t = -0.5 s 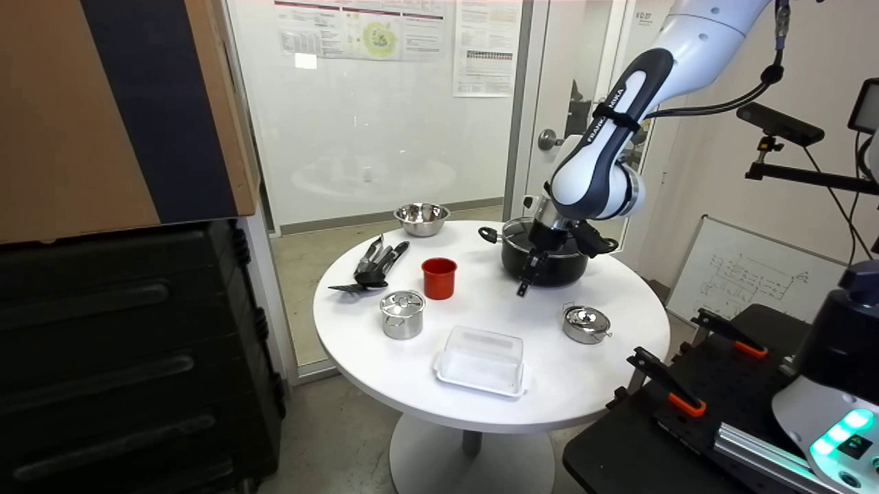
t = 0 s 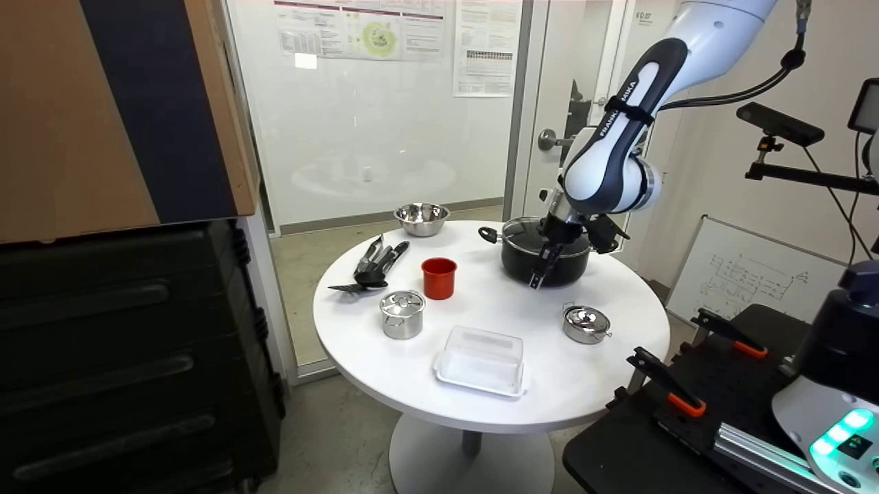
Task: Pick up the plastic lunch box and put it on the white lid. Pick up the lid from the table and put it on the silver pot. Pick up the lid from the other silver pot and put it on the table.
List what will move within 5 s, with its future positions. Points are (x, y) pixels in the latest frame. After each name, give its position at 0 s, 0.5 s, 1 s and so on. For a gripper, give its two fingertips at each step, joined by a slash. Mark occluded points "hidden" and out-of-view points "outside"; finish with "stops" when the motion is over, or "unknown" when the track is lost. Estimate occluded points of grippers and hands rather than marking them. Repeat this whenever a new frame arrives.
gripper: (543, 275)/(533, 289) (579, 277)/(569, 292) (587, 287)/(575, 302) (590, 295)/(574, 310) (591, 302)/(575, 318) (593, 305)/(576, 320) (587, 310)/(578, 318) (582, 312)/(582, 312) (587, 309)/(579, 316) (596, 306)/(581, 319) (590, 311)/(585, 315)

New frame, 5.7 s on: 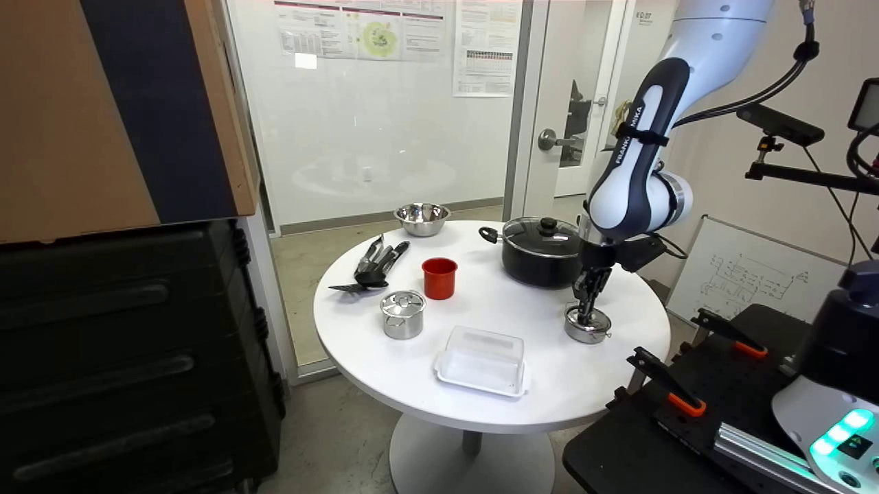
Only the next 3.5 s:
small silver pot lid: (588, 318) (575, 304) (550, 295) (517, 289) (520, 307) (519, 314) stops
gripper: (586, 311)/(582, 314) (579, 298)/(575, 300) (544, 282)/(539, 284) (518, 280)/(513, 281) (520, 299)/(516, 301) (520, 309)/(515, 311) (525, 302)/(507, 309) (524, 291)/(500, 298)

